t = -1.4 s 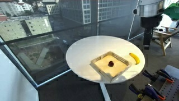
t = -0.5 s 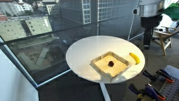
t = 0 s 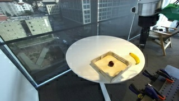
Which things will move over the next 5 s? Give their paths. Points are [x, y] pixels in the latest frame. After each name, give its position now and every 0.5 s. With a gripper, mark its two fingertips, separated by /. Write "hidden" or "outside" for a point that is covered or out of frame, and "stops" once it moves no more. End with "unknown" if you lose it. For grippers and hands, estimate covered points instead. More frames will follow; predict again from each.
gripper: [145, 40]/[142, 48] [138, 38]/[134, 45] [133, 37]/[129, 44] [131, 38]/[126, 44] [131, 38]/[126, 44] [131, 40]/[126, 45] [132, 41]/[126, 45] [130, 40]/[124, 44] [128, 38]/[122, 42] [125, 37]/[118, 41] [122, 38]/[116, 41]

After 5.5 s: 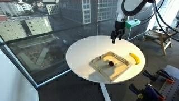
gripper: [120, 40]/[114, 43] [118, 42]/[112, 45] [117, 44]/[112, 47] [117, 45]/[111, 49] [115, 46]/[109, 49] [114, 47]/[108, 50] [114, 47]/[108, 50] [114, 47]/[108, 50] [114, 49]/[108, 52] [114, 50]/[108, 53] [113, 51]/[108, 55]

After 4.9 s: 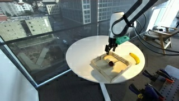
gripper: [114, 51]/[108, 54] [113, 52]/[107, 55] [113, 53]/[107, 57] [113, 55]/[107, 58] [113, 56]/[107, 59] [113, 57]/[108, 61] [114, 58]/[108, 62] [115, 59]/[109, 62] [115, 59]/[110, 63] stops

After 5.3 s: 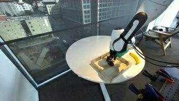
dark red plum: [111, 64] [111, 64] [112, 63] [112, 63] [112, 63] [111, 63] [111, 62] [112, 60] [112, 58] [112, 56] [113, 53]
gripper: [114, 60]/[109, 64] [114, 60]/[109, 63] [114, 61]/[109, 64] [113, 61]/[110, 63] [113, 61]/[110, 63] [113, 61]/[109, 63] [113, 60]/[110, 63] [113, 58]/[110, 60] [113, 56]/[110, 59] [114, 54]/[111, 56] [115, 52]/[111, 54]

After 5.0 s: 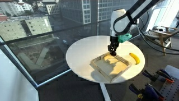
dark red plum: [113, 53] [114, 51] [115, 51] [116, 50] [119, 49] [121, 48] [124, 47] [126, 46] [128, 45] [129, 45] [130, 46]
gripper: [115, 52]/[111, 54] [115, 50]/[112, 52] [116, 49]/[112, 51] [118, 49]/[114, 51] [120, 48]/[117, 50] [123, 47]/[119, 49] [125, 46]/[121, 47] [129, 45]/[124, 46] [130, 45]/[126, 46] [131, 45]/[127, 46] [132, 45]/[127, 46]

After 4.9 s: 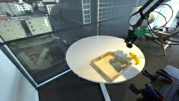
dark red plum: [129, 46] [130, 46] [129, 47] [128, 49] [128, 50] [128, 52] [127, 54] [128, 55] [131, 59] [135, 62] [137, 65]
gripper: [131, 45]/[127, 46] [132, 46]/[128, 47] [131, 47]/[127, 48] [130, 48]/[126, 49] [130, 50]/[126, 51] [129, 51]/[126, 52] [129, 52]/[125, 53] [130, 51]/[125, 53] stops

